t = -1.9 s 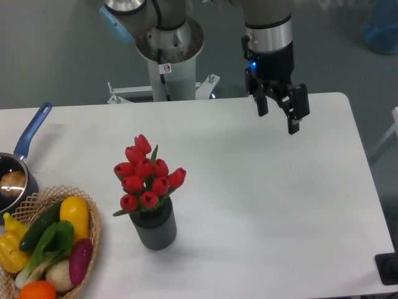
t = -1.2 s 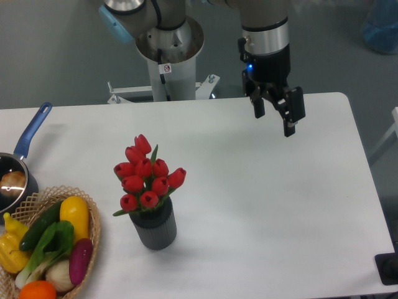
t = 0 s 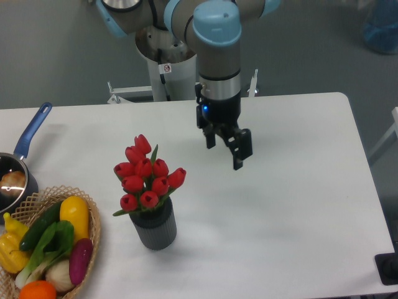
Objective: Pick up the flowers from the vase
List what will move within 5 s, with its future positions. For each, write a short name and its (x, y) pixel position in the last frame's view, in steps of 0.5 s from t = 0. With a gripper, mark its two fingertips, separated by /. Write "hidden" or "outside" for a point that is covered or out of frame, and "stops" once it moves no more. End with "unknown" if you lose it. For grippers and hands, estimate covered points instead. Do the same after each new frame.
gripper: (238, 166)/(213, 147) (218, 177)/(194, 156) (214, 183)/(190, 161) (211, 187)/(187, 164) (204, 197)/(182, 172) (189, 203)/(168, 176) (182, 204)/(160, 177) (175, 205)/(154, 177) (168, 206)/(148, 177) (163, 207)/(143, 178) (160, 209)/(140, 180)

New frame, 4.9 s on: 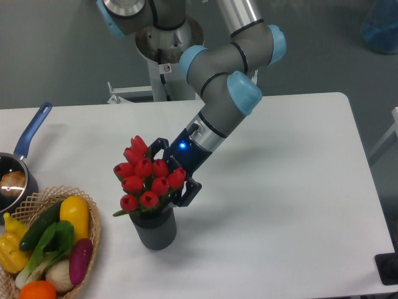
red tulip bouquet: (149, 183) (147, 184) (146, 184) (146, 183) (145, 183) (142, 183) (140, 183) (138, 183) (137, 184) (139, 183) (141, 179)
gripper: (161, 209)/(141, 179) (158, 210)/(138, 180) (156, 210)/(137, 180) (155, 210)/(138, 184) (154, 208)/(139, 186) (153, 207)/(140, 188) (149, 206)/(138, 189) (147, 204)/(138, 190) (145, 203)/(137, 190) (147, 202)/(138, 190) (145, 199)/(136, 186)

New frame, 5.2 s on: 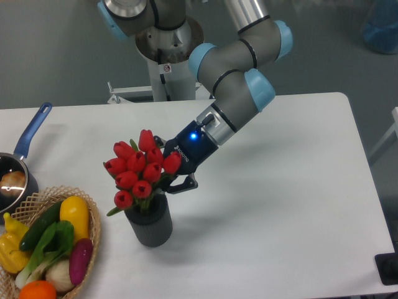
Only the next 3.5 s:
red tulip bouquet: (142, 177) (148, 170) (154, 163) (163, 155) (179, 142) (192, 131) (195, 123) (202, 120)
dark grey ribbed vase: (149, 218) (149, 218) (149, 218) (151, 218) (158, 220) (162, 222) (160, 226) (160, 226)
gripper: (147, 197)/(138, 184) (153, 192)/(143, 179) (161, 185)/(150, 172) (162, 177)/(150, 164) (181, 167)/(167, 154) (196, 155)/(181, 143) (193, 148)/(178, 136) (208, 145)/(191, 134)

